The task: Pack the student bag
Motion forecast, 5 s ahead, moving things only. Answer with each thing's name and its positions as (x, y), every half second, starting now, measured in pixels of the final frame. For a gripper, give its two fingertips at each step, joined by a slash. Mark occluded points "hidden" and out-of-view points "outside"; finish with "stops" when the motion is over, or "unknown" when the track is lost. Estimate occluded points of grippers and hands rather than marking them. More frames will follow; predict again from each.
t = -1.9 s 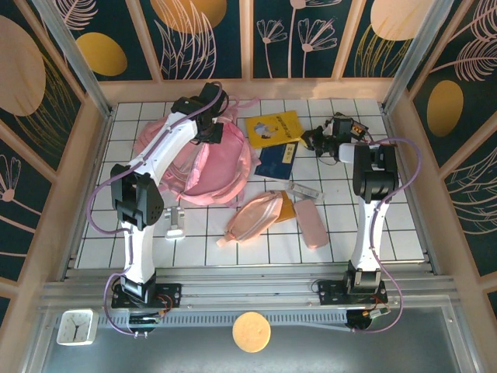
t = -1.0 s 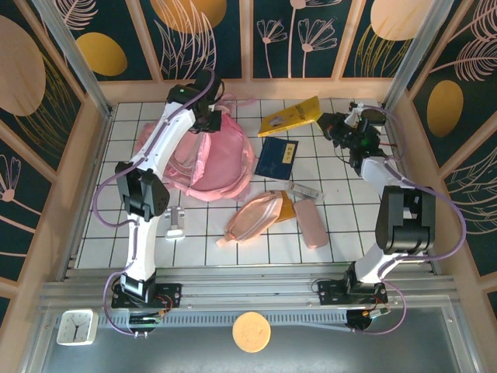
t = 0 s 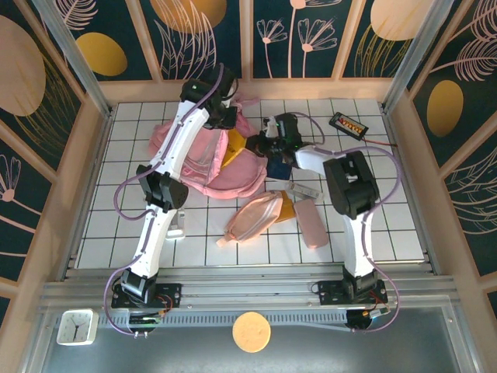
yellow book: (222, 151) (229, 159) (231, 160) (231, 160) (230, 159) (230, 158) (230, 158) (230, 158) hidden hidden hidden
dark blue notebook: (276, 159) (276, 159) (276, 159) (276, 158) (271, 159) (291, 143) (271, 137) (238, 148) hidden hidden hidden
robot's left gripper: (226, 126)/(227, 126) (228, 128)/(230, 128) (240, 139)/(242, 139) (241, 140)/(243, 140) (239, 139)/(241, 140) (226, 126)/(228, 126) (227, 127)/(228, 127) (229, 128)/(230, 128) (223, 124)/(244, 125) (190, 149)/(217, 152) (167, 196)/(188, 185)
robot's right gripper: (243, 146)/(244, 146) (250, 139)/(261, 146) (292, 158)/(302, 165) (283, 163)/(289, 166) (284, 165)/(284, 165) (309, 148)/(309, 148) (280, 143)/(280, 143) (240, 146)/(242, 148) (271, 140)/(282, 147) (256, 169)/(269, 176) (263, 167)/(263, 167)

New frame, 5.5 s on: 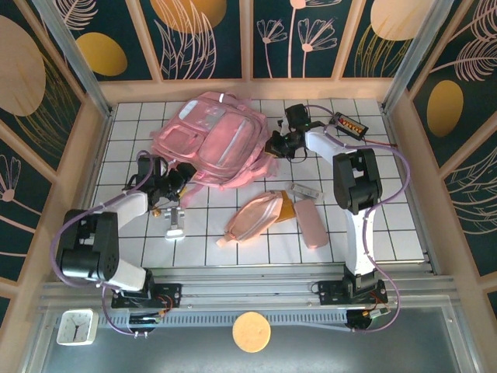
pink backpack: (214, 141) (215, 140) (216, 139) (215, 138) (210, 141) (207, 143) (207, 143) (206, 143) (206, 142) (207, 145) (202, 144)
robot's left gripper: (186, 187)/(195, 172) (192, 184)/(198, 172) (198, 172)/(199, 171) (197, 161)/(197, 161) (192, 163)/(192, 163) (190, 166)/(190, 165) (191, 166)/(191, 165) (191, 167)/(191, 166) (192, 167)/(192, 166) (192, 170)/(193, 169) (176, 166)/(182, 148)
robot's right gripper: (266, 152)/(267, 152) (266, 151)/(268, 152) (273, 145)/(293, 154) (291, 127)/(308, 138) (244, 168)/(262, 174) (220, 186)/(237, 188) (215, 183)/(228, 185) (220, 182)/(226, 183) (223, 181)/(224, 181) (248, 185)/(249, 185) (223, 183)/(224, 183)

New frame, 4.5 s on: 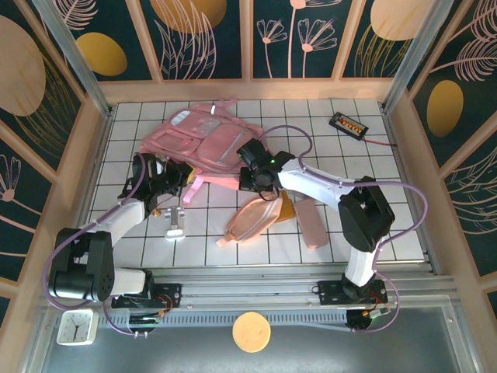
pink backpack: (207, 145) (202, 144) (199, 144) (196, 145) (195, 148) (198, 148) (206, 149) (209, 150) stops
robot's left gripper: (192, 170)/(193, 169) (175, 166)/(182, 148) (198, 189)/(203, 168) (201, 187)/(203, 176) (193, 184)/(194, 184) (185, 173)/(186, 173) (172, 183)/(182, 165) (181, 196)/(183, 176) (187, 185)/(187, 185) (184, 182)/(184, 181) (183, 178)/(184, 177)
robot's right gripper: (248, 185)/(249, 185) (223, 184)/(223, 184) (214, 185)/(214, 185) (208, 192)/(208, 191) (225, 191)/(225, 191) (226, 188)/(226, 188) (200, 189)/(200, 189) (195, 192)/(195, 192) (200, 194)/(200, 194) (238, 185)/(238, 185) (259, 168)/(260, 168)

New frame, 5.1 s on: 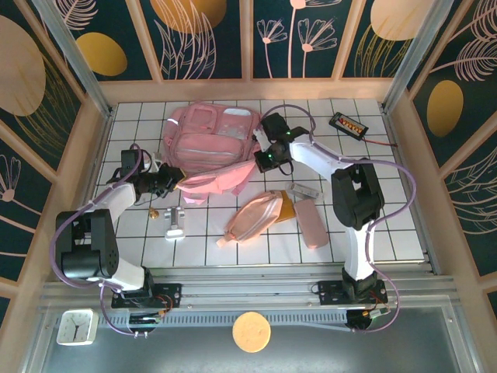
pink backpack: (211, 147) (211, 146) (214, 148) (217, 152) (214, 153) (207, 155) (207, 155) (209, 155) (210, 155) (213, 156) (217, 157)
robot's left gripper: (182, 178)/(183, 177) (179, 177)/(180, 176) (173, 180)/(174, 178) (171, 193)/(183, 174) (199, 165)/(221, 162) (206, 168)/(223, 181) (216, 179)/(216, 179) (217, 182)/(218, 182) (221, 185)/(221, 185) (216, 182)/(232, 192) (198, 152)/(224, 151)
robot's right gripper: (262, 166)/(262, 166) (267, 158)/(267, 158) (263, 159)/(263, 159) (261, 158)/(261, 158) (250, 162)/(251, 162) (237, 169)/(237, 169) (238, 171)/(238, 171) (248, 173)/(248, 173) (251, 174)/(255, 173) (265, 156)/(277, 156) (263, 126)/(278, 132)

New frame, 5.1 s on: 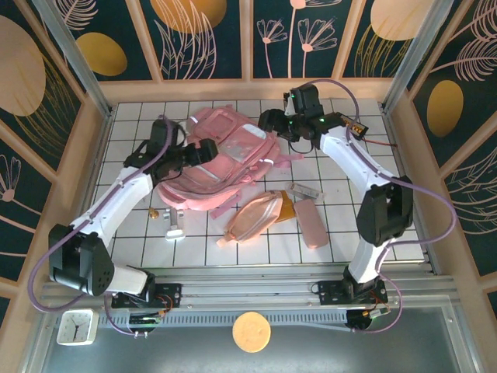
robot's left gripper: (192, 157)/(214, 150) (195, 186)/(207, 172) (205, 179)/(208, 174) (208, 164)/(209, 164) (206, 152)/(206, 151) (207, 146)/(207, 145) (206, 146)/(206, 146) (205, 148)/(205, 148) (206, 151)/(206, 151) stops
robot's right gripper: (261, 124)/(276, 130) (256, 142)/(270, 148) (254, 149)/(268, 154) (261, 165)/(272, 159) (265, 163)/(271, 152) (259, 162)/(265, 150) (254, 159)/(257, 153) (255, 157)/(255, 156) (259, 164)/(260, 163) (263, 157)/(264, 157) (266, 159)/(266, 158)

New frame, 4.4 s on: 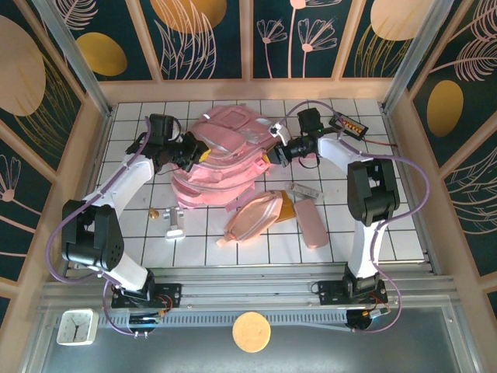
pink backpack: (224, 155) (224, 155) (225, 155) (224, 154) (224, 154) (223, 154) (221, 153) (221, 153) (224, 152) (226, 151) (233, 149)
robot's left gripper: (208, 152)/(208, 151) (208, 151)/(208, 151) (209, 152)/(209, 151) (207, 152)/(207, 152) (207, 153)/(208, 153) (207, 153)/(207, 153) (207, 149)/(207, 148) (207, 149)/(207, 149) (210, 149)/(210, 149) (215, 145)/(215, 145) (218, 147)/(218, 147)
robot's right gripper: (264, 158)/(265, 157) (264, 159)/(264, 158) (269, 160)/(270, 159) (265, 153)/(268, 148) (262, 164)/(267, 158) (261, 172)/(266, 165) (260, 164)/(263, 158) (259, 160)/(260, 160) (253, 165)/(253, 165) (229, 172)/(229, 172) (219, 173)/(220, 173)

